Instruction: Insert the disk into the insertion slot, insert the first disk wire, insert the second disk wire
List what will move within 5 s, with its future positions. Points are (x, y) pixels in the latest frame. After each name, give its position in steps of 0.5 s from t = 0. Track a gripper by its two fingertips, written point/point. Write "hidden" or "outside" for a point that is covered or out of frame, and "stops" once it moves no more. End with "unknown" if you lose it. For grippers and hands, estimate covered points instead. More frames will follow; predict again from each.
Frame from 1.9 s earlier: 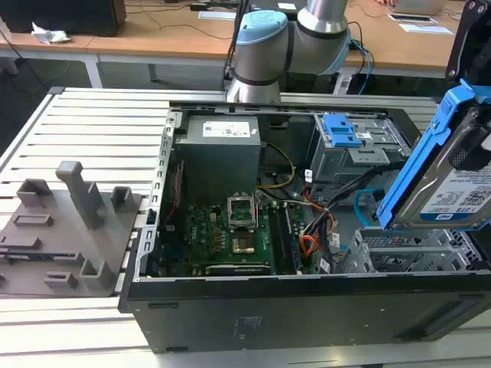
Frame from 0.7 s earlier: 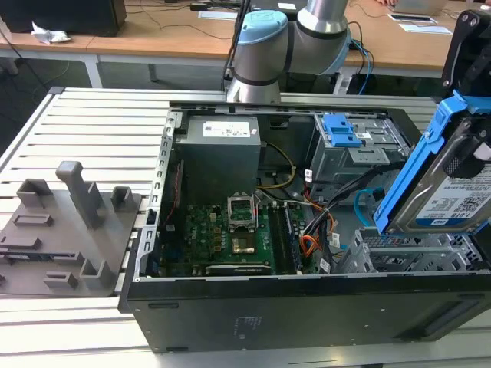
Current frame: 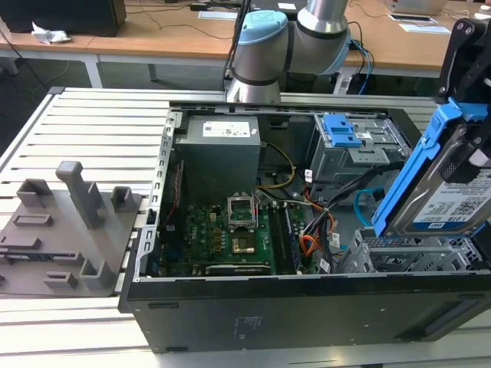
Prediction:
hard disk in blue caddy: (463, 173) (461, 175) (460, 177) (459, 178) (458, 180) (456, 180) (453, 177) (449, 174) (445, 171) (442, 175) (440, 182)
gripper: (438, 154)/(453, 175) (437, 156)/(452, 177) (435, 158)/(451, 179) (434, 160)/(449, 181) (432, 162)/(447, 183) (433, 161)/(448, 181) (429, 153)/(443, 173) (423, 146)/(436, 165) (420, 151)/(433, 169) (416, 157)/(429, 175) (418, 162)/(430, 181)

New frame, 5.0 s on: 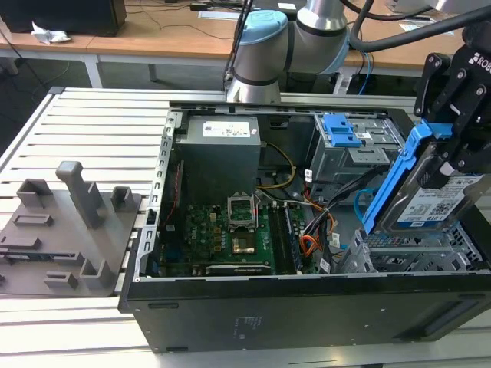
hard disk in blue caddy: (440, 182) (439, 188) (438, 193) (436, 198) (432, 204) (425, 212) (421, 218) (419, 221) (388, 263) stops
gripper: (418, 162)/(430, 181) (416, 169)/(429, 188) (416, 173)/(428, 191) (415, 177)/(427, 196) (411, 184)/(423, 203) (405, 193)/(416, 212) (401, 200)/(412, 218) (400, 201)/(410, 219) (399, 199)/(411, 221) (399, 199)/(412, 222) (404, 209)/(405, 212)

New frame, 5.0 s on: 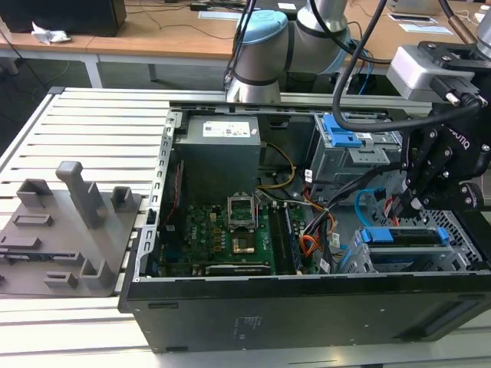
gripper: (404, 209)/(405, 212) (405, 210)/(405, 211) (406, 210)/(406, 211) (417, 209)/(418, 210) (416, 213)/(416, 213) (415, 215)/(415, 216) (413, 218)/(413, 219) (412, 220)/(412, 220) (412, 220)/(412, 220) (417, 220)/(417, 220) (427, 219)/(428, 220)

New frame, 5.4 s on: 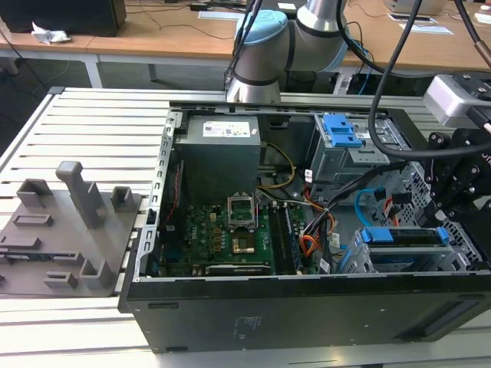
gripper: (428, 219)/(428, 220) (428, 219)/(428, 220) (422, 210)/(434, 230) (423, 208)/(436, 230) (419, 199)/(431, 220) (407, 181)/(419, 199) (402, 178)/(413, 195) (398, 183)/(407, 200) (396, 186)/(405, 203) (399, 192)/(401, 197) (400, 193)/(402, 197)

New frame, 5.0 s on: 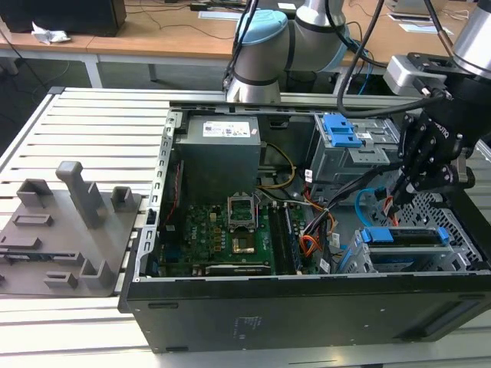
red and orange power wire with black connector: (393, 208) (394, 209) (396, 211) (397, 213) (398, 214) (400, 215) (402, 217) (404, 219) stops
gripper: (400, 193)/(402, 197) (407, 196)/(409, 200) (409, 201)/(411, 205) (412, 205)/(414, 209) (413, 208)/(415, 212) (415, 210)/(417, 214) (416, 213)/(419, 217) (420, 216)/(423, 221) (420, 218)/(422, 222) (420, 220)/(422, 224) (420, 222)/(422, 227)

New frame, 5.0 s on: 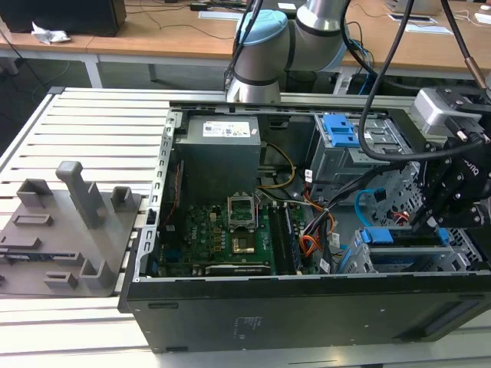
gripper: (420, 222)/(422, 227) (421, 224)/(423, 228) (420, 225)/(423, 229) (422, 219)/(427, 228) (429, 209)/(433, 215) (433, 208)/(433, 209) (427, 209)/(427, 209) (422, 209)/(422, 209) (417, 209)/(418, 209) stops

